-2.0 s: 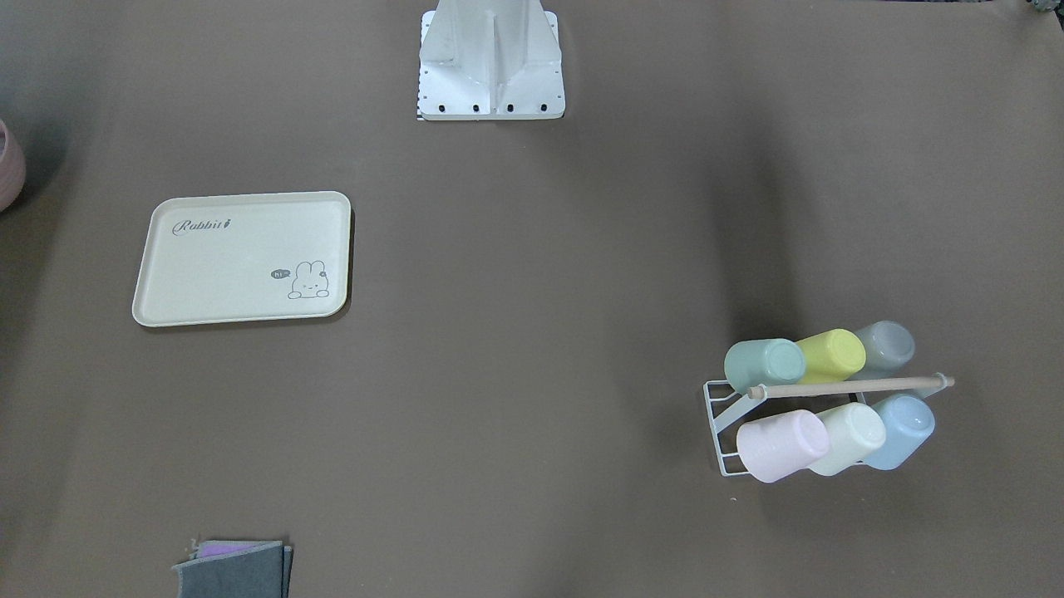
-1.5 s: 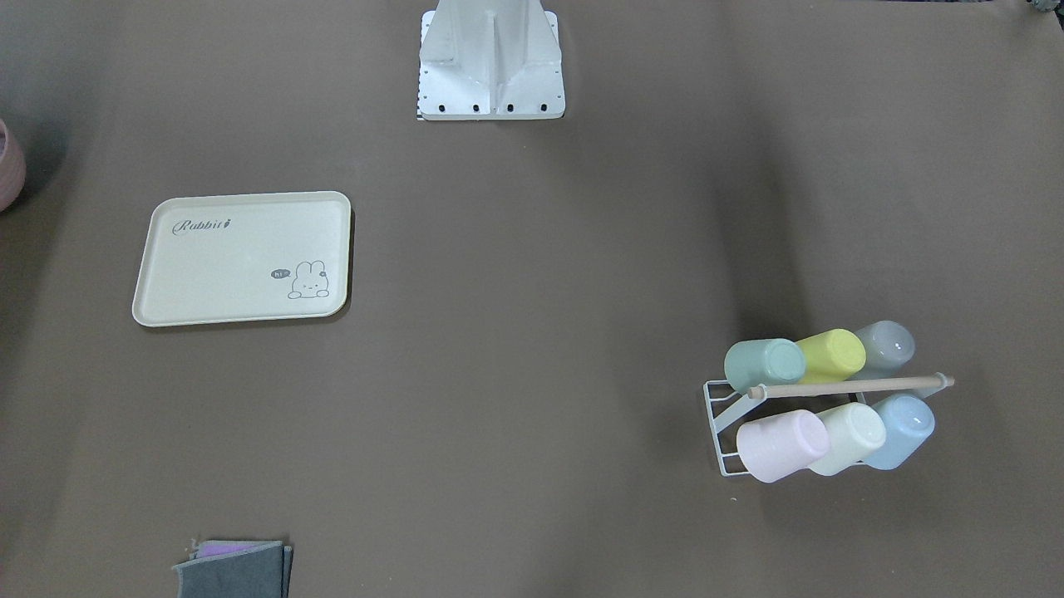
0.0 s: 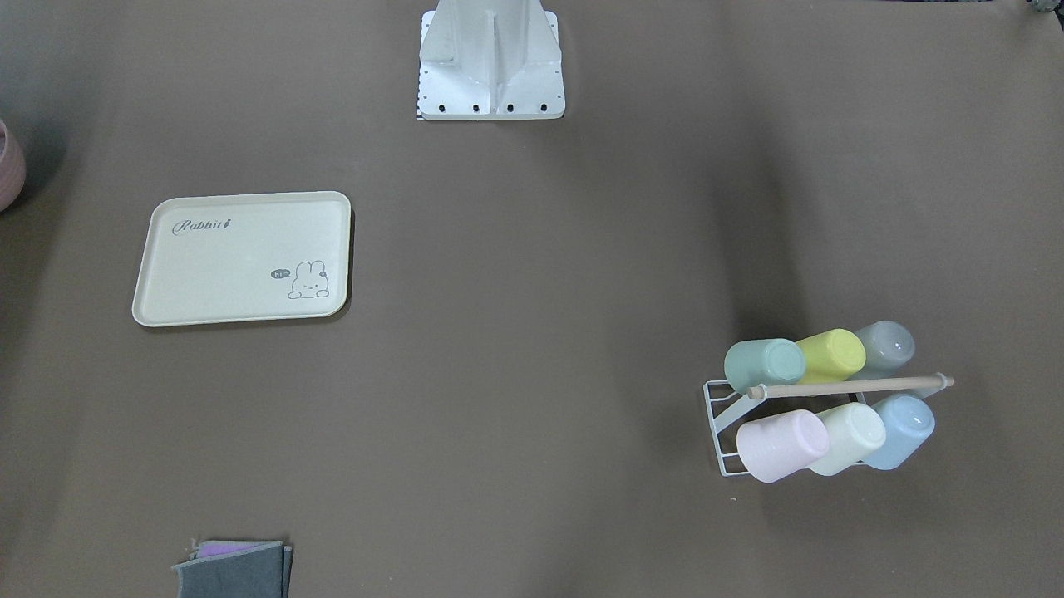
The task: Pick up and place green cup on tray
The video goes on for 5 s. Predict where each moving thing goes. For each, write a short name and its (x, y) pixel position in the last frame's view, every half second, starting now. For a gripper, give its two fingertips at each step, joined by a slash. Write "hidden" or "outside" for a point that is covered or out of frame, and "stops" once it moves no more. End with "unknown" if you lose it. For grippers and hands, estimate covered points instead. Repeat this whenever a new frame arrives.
robot's left gripper: outside outside outside outside (1030, 214)/(967, 228) (897, 238)/(826, 240) (813, 235)/(740, 228) (747, 234)/(678, 218) (710, 255)/(658, 215) (692, 275)/(681, 240) (700, 284)/(725, 261)
robot's right gripper: outside outside outside outside outside outside (69, 251)/(16, 259) (138, 257)/(90, 265) (157, 259)/(114, 266) (162, 264)/(126, 271) (159, 267)/(135, 272)

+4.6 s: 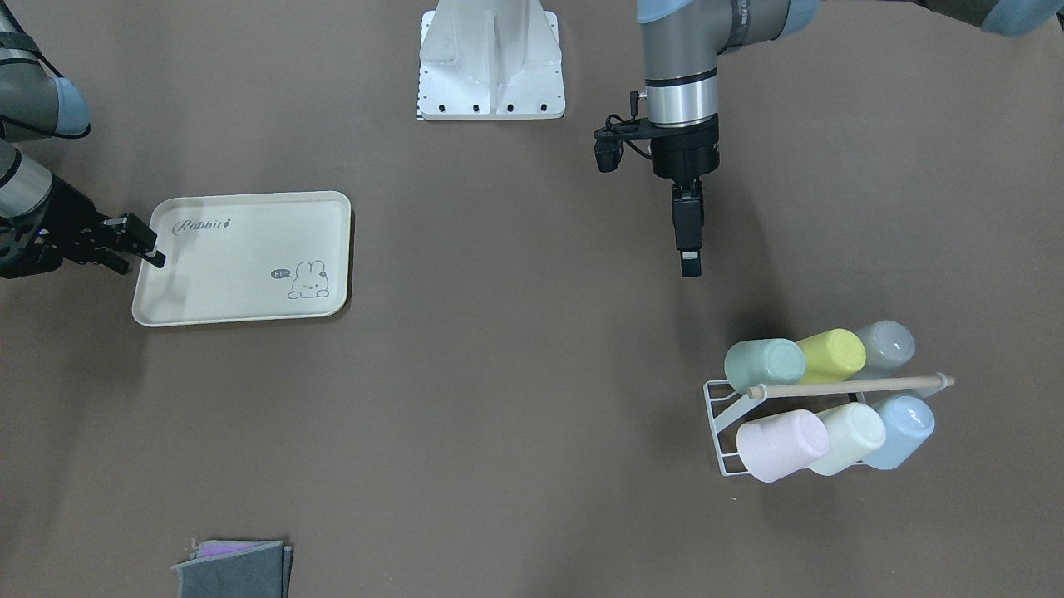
white rabbit tray: (243, 257) (243, 257) (243, 257) (244, 257) (250, 258) (278, 262) (345, 270) (412, 278) (459, 283) (495, 288) (500, 296)
robot's left gripper: (692, 277)/(693, 247) (706, 288)/(737, 265) (712, 296)/(755, 275) (718, 308)/(769, 285) (720, 326)/(770, 303) (734, 346)/(784, 321) (727, 370)/(779, 345) (735, 382)/(787, 357) (746, 388)/(799, 361) (751, 391)/(799, 366) (759, 391)/(798, 371)
robot's right gripper: (162, 265)/(128, 271) (159, 268)/(135, 272) (159, 268)/(135, 272) (163, 270)/(141, 274) (158, 274)/(155, 275) (161, 273)/(159, 273) (200, 284)/(198, 285) (295, 297)/(293, 297) (369, 296)/(367, 296) (401, 309)/(399, 310) (400, 318)/(398, 318)

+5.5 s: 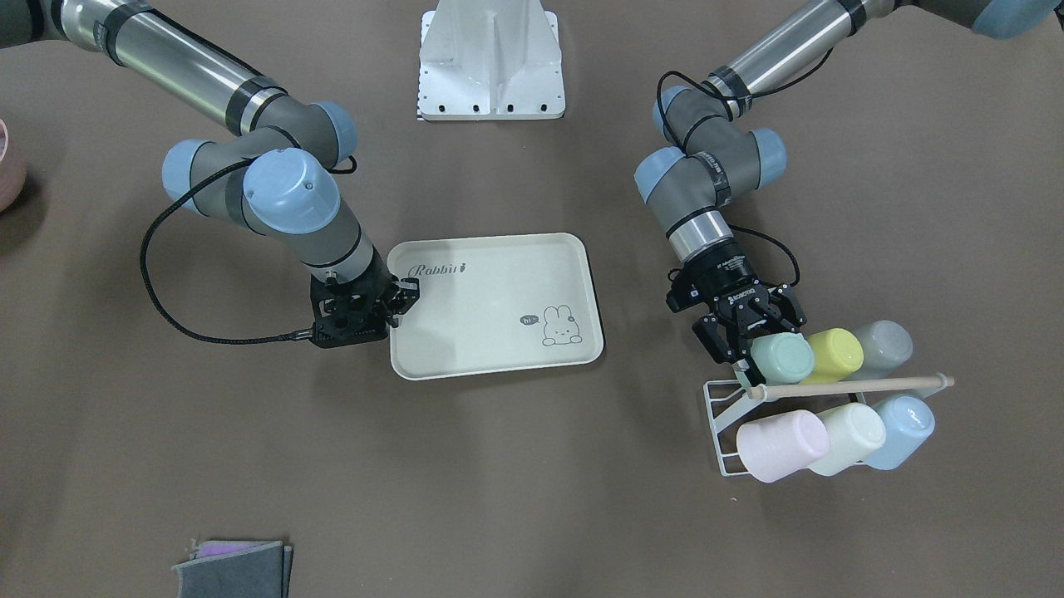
green cup: (778, 359) (778, 353) (778, 348) (783, 338) (802, 314) (737, 302) (628, 299) (546, 289) (490, 265) (461, 258) (455, 266)
robot's left gripper: (763, 388)/(803, 369) (763, 379)/(804, 361) (757, 373)/(801, 357) (771, 360)/(818, 347) (799, 334)/(850, 322) (726, 307)/(768, 316) (628, 330)/(628, 332) (525, 317)/(505, 296) (470, 286)/(451, 251) (457, 282)/(442, 244) (460, 297)/(443, 259)
robot's right gripper: (392, 324)/(390, 324) (385, 326)/(383, 326) (384, 326)/(382, 326) (394, 323)/(371, 325) (385, 321)/(325, 324) (250, 329)/(178, 336) (43, 307)/outside outside outside stops

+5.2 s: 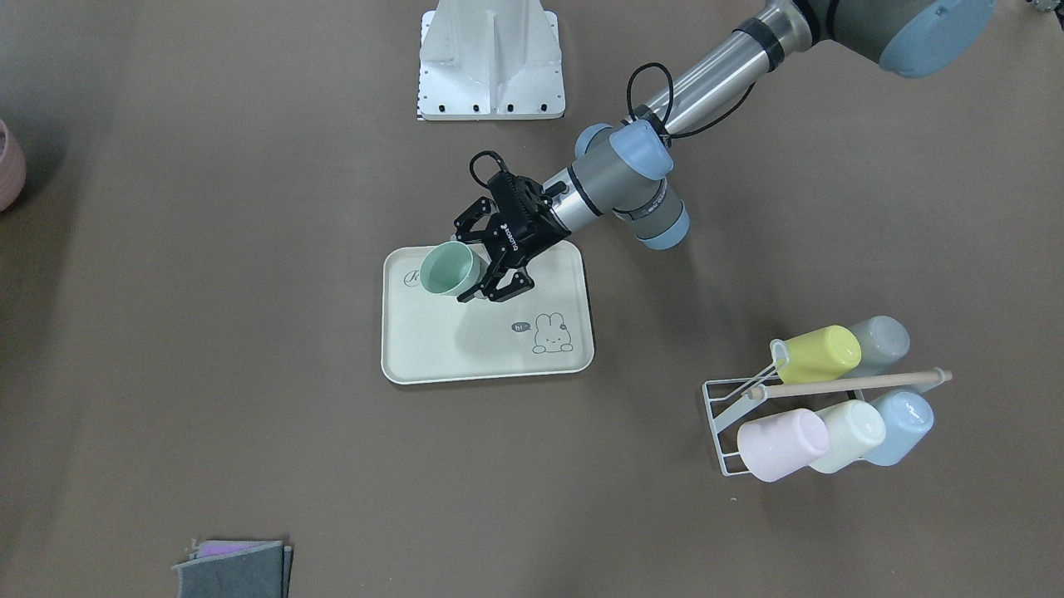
green cup: (452, 269) (453, 274) (453, 279) (457, 281) (471, 276) (478, 276) stops
robot's left gripper: (457, 299)/(441, 262) (458, 305)/(441, 268) (459, 307)/(441, 271) (462, 311)/(440, 266) (466, 311)/(442, 261) (479, 307)/(454, 257) (473, 302)/(447, 249) (501, 354)/(458, 300) (516, 341)/(448, 293) (772, 355)/(667, 324) outside/(1009, 380)

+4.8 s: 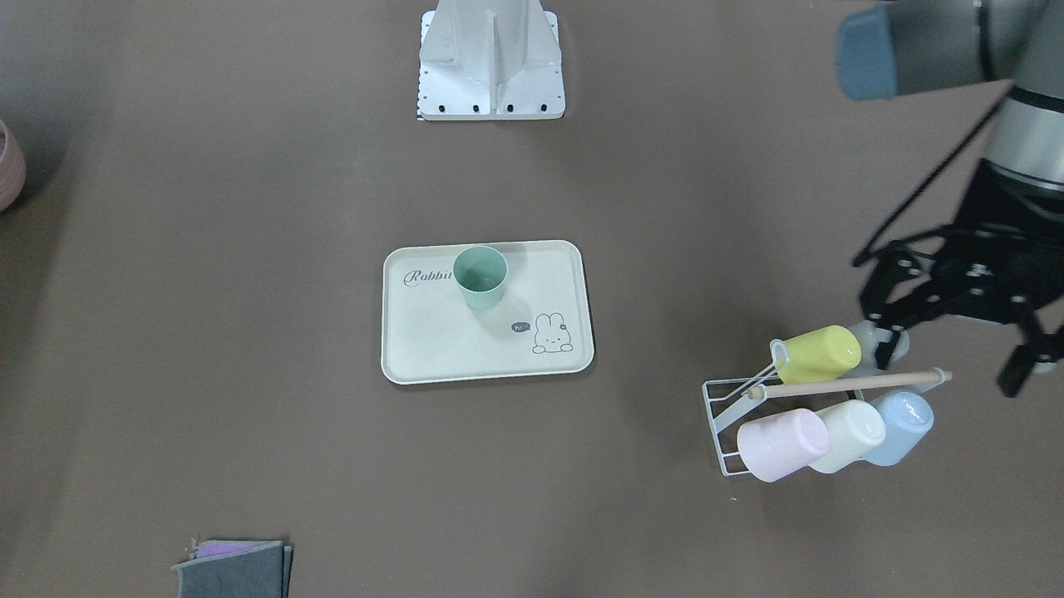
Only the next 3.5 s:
robot's left gripper: (981, 390)/(865, 364) outside outside outside outside stops

